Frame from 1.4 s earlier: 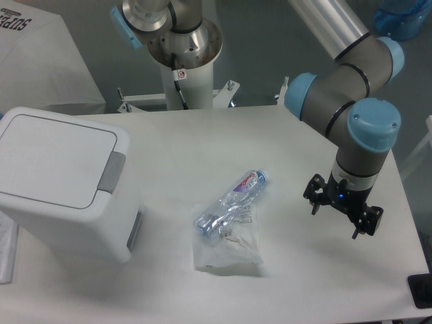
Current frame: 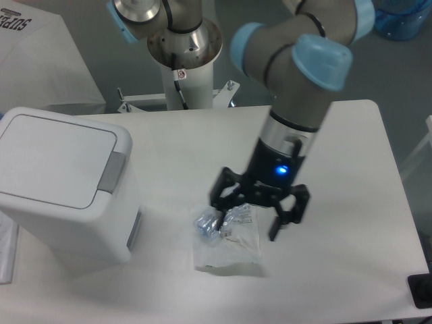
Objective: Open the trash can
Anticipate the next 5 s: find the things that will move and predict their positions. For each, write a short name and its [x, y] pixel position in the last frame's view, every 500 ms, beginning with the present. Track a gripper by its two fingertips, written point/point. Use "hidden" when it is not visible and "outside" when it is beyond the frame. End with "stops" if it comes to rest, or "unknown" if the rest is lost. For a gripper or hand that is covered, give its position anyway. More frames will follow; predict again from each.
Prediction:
white trash can lid: [55, 161] [55, 161] [55, 161] [55, 161] [55, 161] [55, 161] [55, 161] [55, 161] [55, 161] [35, 150] [16, 139]
gripper: [264, 247]/[215, 239] [185, 237]/[131, 222] [155, 223]/[103, 208] [156, 213]/[106, 200] [164, 211]/[115, 200] [166, 205]/[116, 194] [160, 200]/[111, 188] [160, 202]/[112, 190] [162, 201]/[114, 190] [162, 202]/[114, 191] [166, 203]/[118, 192]

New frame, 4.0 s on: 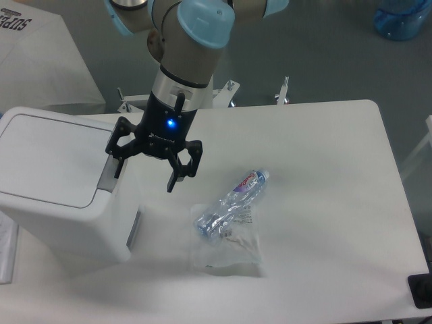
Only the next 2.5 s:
white trash can lid: [55, 161] [35, 150] [16, 139] [7, 134] stops
gripper: [162, 201]/[114, 190] [162, 202]/[114, 191] [166, 203]/[118, 192] [259, 206]/[211, 201] [331, 237]/[284, 232] [354, 241]/[311, 225]

